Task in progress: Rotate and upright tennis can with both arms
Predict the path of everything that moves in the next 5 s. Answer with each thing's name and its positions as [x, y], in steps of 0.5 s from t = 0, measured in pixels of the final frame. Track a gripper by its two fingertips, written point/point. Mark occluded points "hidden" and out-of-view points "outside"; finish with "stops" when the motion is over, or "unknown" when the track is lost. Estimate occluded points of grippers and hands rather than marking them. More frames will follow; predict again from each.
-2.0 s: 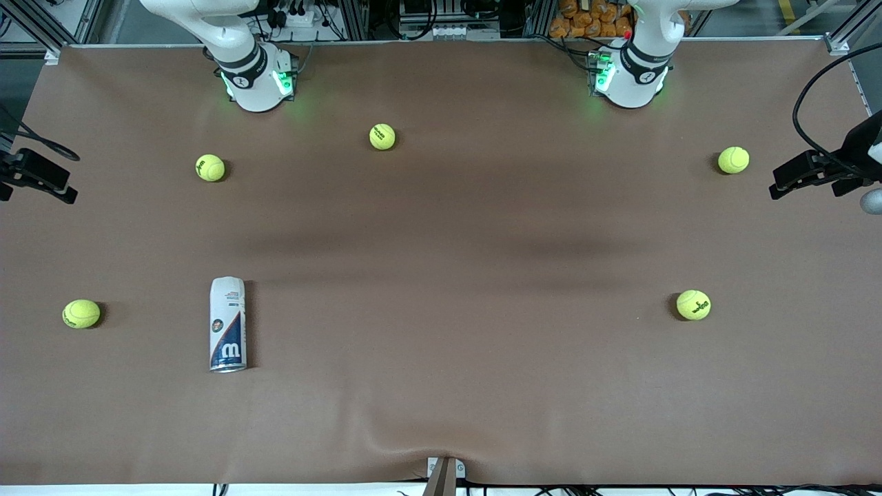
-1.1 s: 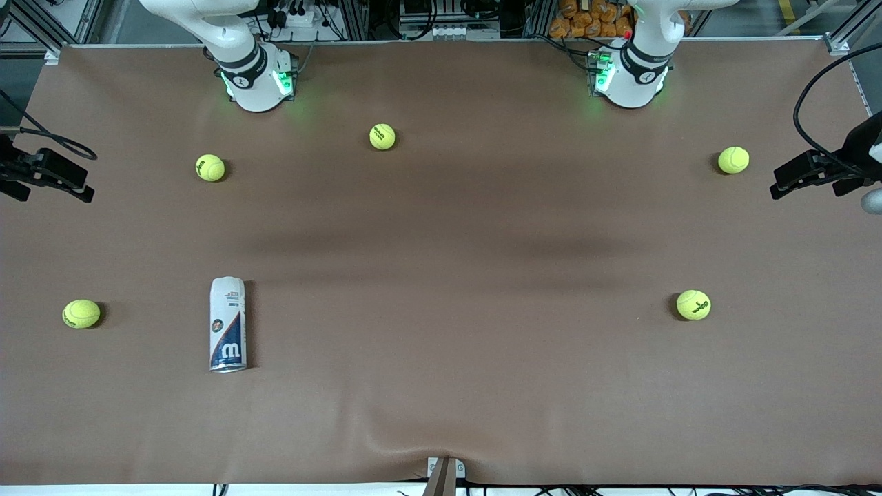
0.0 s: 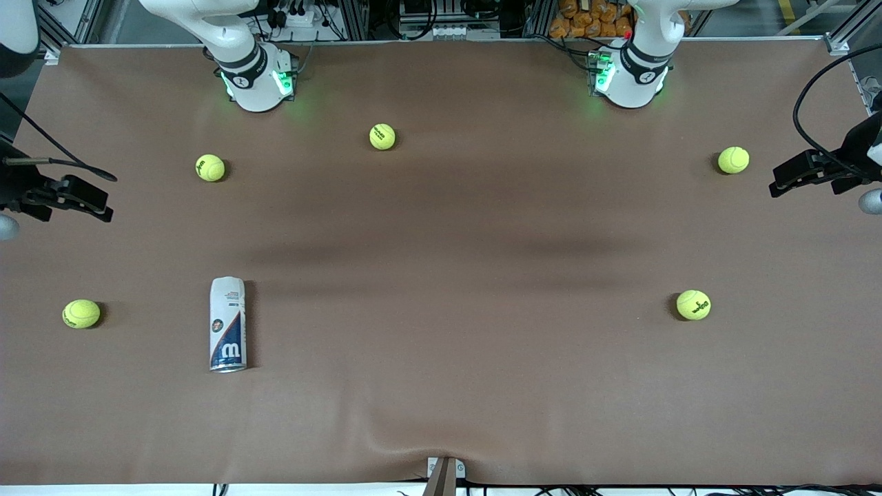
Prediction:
white and blue tennis can: [227, 324] [227, 324] [227, 324] [227, 324] [227, 324] [226, 324] [225, 324] [239, 324] [294, 332] [411, 283] [467, 242]
robot's right gripper: [51, 216]/[108, 216] [82, 238]/[136, 237] [120, 257]/[171, 254] [164, 297]/[208, 295] [192, 309]/[232, 306] [205, 314]/[244, 310] [202, 317]/[240, 313] [221, 318]/[251, 314] [270, 330]/[300, 317] [391, 293]/[406, 270] [460, 253]/[461, 230]

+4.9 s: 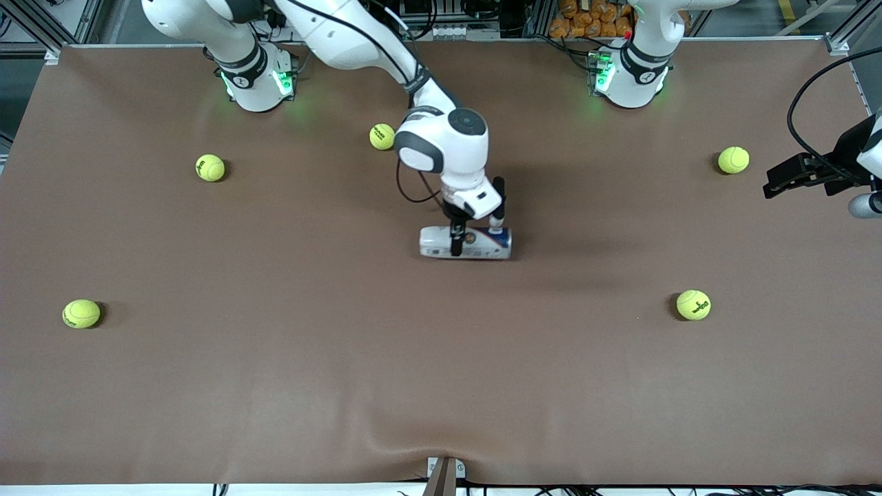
white and blue tennis can: [466, 242] [473, 237] [474, 228] [473, 215] [473, 210] [473, 213] [474, 217] stops
robot's left gripper: [768, 194]/[824, 190] [763, 197]/[819, 193] [750, 201]/[799, 199] [717, 202]/[751, 199] [676, 205]/[701, 200] [641, 206]/[662, 203] [597, 212]/[611, 212] [558, 216]/[566, 216] [530, 216]/[537, 216] [516, 219]/[522, 218] [511, 224]/[517, 223]
robot's right gripper: [455, 256]/[457, 233] [466, 250]/[466, 223] [471, 214]/[471, 185] [360, 206]/[387, 174] [164, 228]/[223, 207] [36, 232]/[101, 226] [7, 211]/[69, 213] [15, 204]/[74, 212] [18, 205]/[77, 211] stops

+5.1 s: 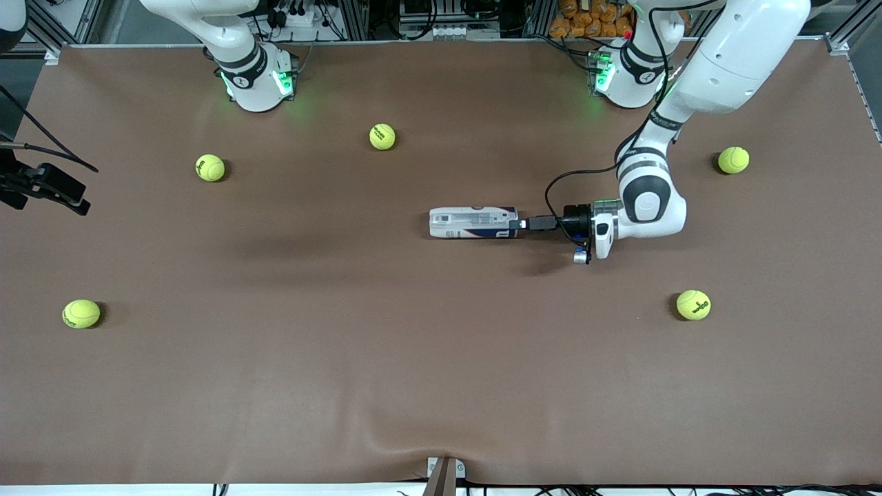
white and blue tennis can: [474, 222] [473, 227] [468, 229] [454, 215] [449, 204] [449, 197] [446, 192] [443, 195] stops
robot's left gripper: [510, 226]/[515, 225] [505, 231]/[507, 231] [502, 234]/[502, 234] [487, 222]/[488, 222] [475, 211]/[477, 211] [457, 198]/[459, 198] [445, 188]/[447, 187] [437, 192]/[439, 191] [429, 197]/[431, 196] stops
robot's right gripper: [26, 205]/[84, 210] [27, 201]/[86, 207] [26, 200]/[85, 206] [28, 194]/[86, 199] [28, 191]/[87, 196] [26, 189]/[85, 194] [20, 187]/[80, 193] [16, 188]/[75, 194] stops

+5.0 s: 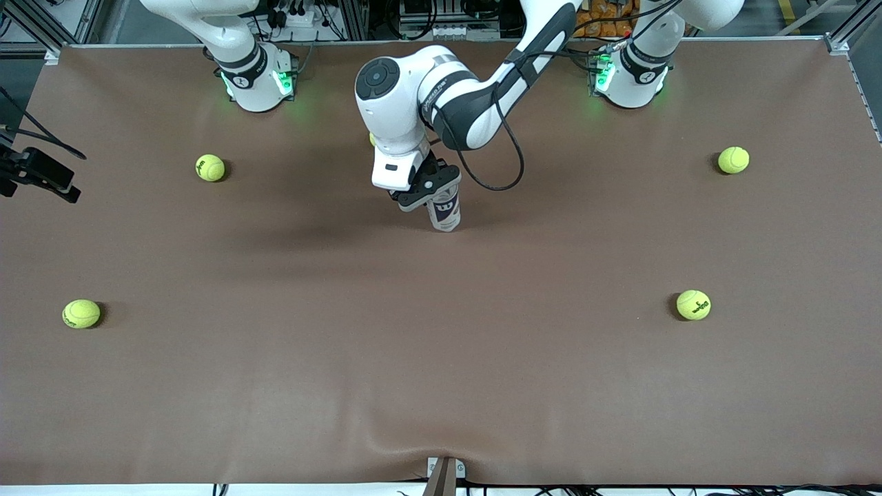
robot's left gripper: [423, 201]/[428, 198] [413, 204]/[433, 193] [420, 190]/[450, 171] [470, 222]/[512, 199] [535, 252]/[578, 228] [612, 274]/[659, 255] [668, 284]/[715, 266] [724, 241]/[779, 231] [776, 160]/[834, 154] [780, 165]/[840, 159] [791, 185]/[854, 179]

